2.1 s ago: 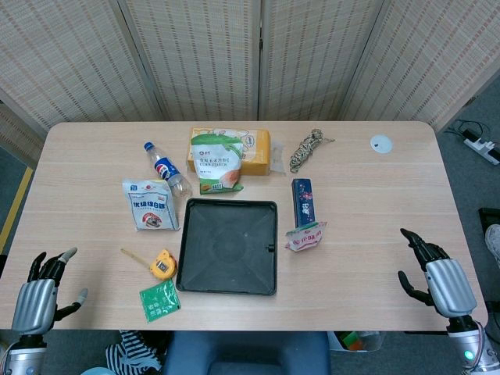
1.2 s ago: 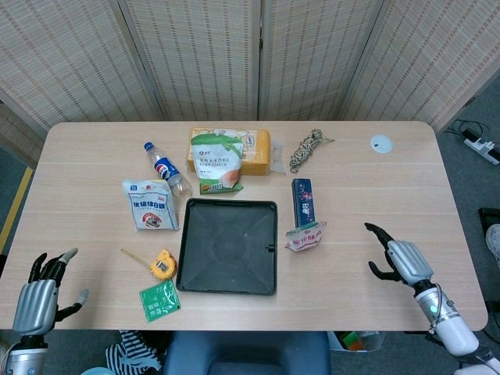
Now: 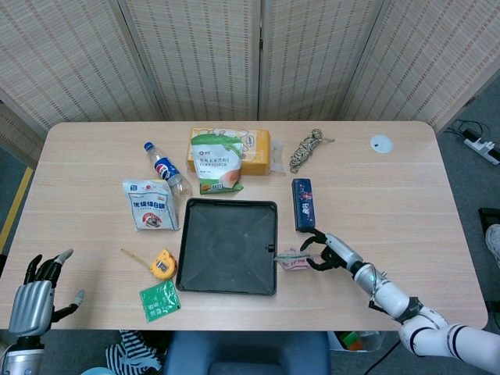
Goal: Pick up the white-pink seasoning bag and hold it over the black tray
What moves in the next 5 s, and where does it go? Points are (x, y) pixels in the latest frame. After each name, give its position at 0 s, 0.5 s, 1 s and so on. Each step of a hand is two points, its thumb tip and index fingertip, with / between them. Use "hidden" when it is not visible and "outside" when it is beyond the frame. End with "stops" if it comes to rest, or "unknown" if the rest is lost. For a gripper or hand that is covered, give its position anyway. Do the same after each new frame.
white-pink seasoning bag: (295, 260) (297, 275) (299, 271) (300, 267) (299, 264) (301, 261) (298, 270) (289, 296) stops
right robot hand: (307, 259)/(301, 249) (311, 277)/(305, 266) (318, 284)/(310, 260) (311, 276)/(301, 249) (307, 262)/(302, 248) (319, 249)/(313, 243) (325, 261)/(316, 260) (316, 284)/(302, 281) (320, 283)/(303, 268) (314, 299)/(292, 259) (306, 300)/(278, 266)

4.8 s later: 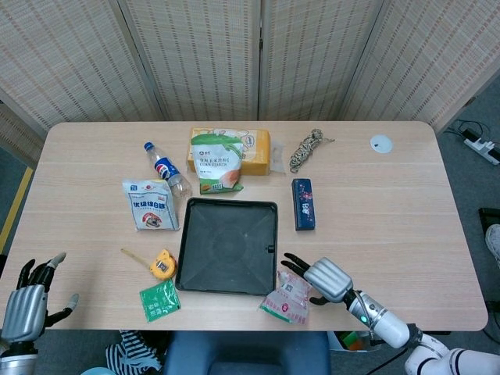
white-pink seasoning bag: (287, 298) (283, 298) (291, 294) (296, 280) (287, 253) (265, 238) (256, 233) (257, 229) (259, 226) stops
right robot hand: (309, 299)/(281, 262) (300, 300)/(274, 271) (306, 298)/(288, 276) (309, 290)/(298, 267) (302, 264)/(290, 242) (279, 246)/(266, 227) (267, 242)/(253, 225) (265, 240)/(250, 224) (270, 234)/(249, 223) (274, 229)/(246, 223) (278, 228)/(247, 221)

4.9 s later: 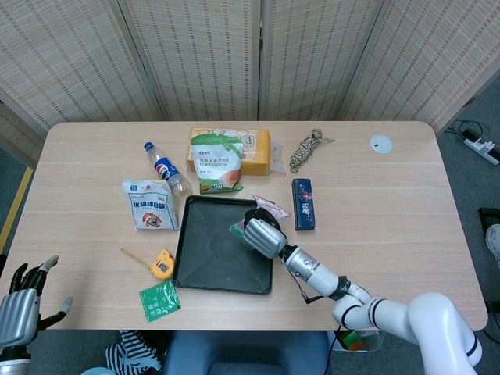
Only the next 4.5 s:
white-pink seasoning bag: (259, 223) (262, 222) (259, 223) (261, 222) (261, 227) (269, 230) (289, 234) (295, 239) (287, 237) (287, 234)
left robot hand: (71, 298)/(58, 256) (72, 297)/(59, 255) (71, 298)/(57, 256) (71, 298)/(57, 257) (73, 298)/(58, 256) (75, 297)/(62, 255) (80, 295)/(68, 253) stops
right robot hand: (277, 229)/(246, 221) (280, 223)/(248, 220) (277, 223)/(246, 222) (278, 222)/(246, 220) (275, 233)/(253, 221) (279, 241)/(268, 222) (294, 249)/(293, 227) (300, 254)/(300, 229) (293, 253)/(289, 225) (295, 250)/(291, 222)

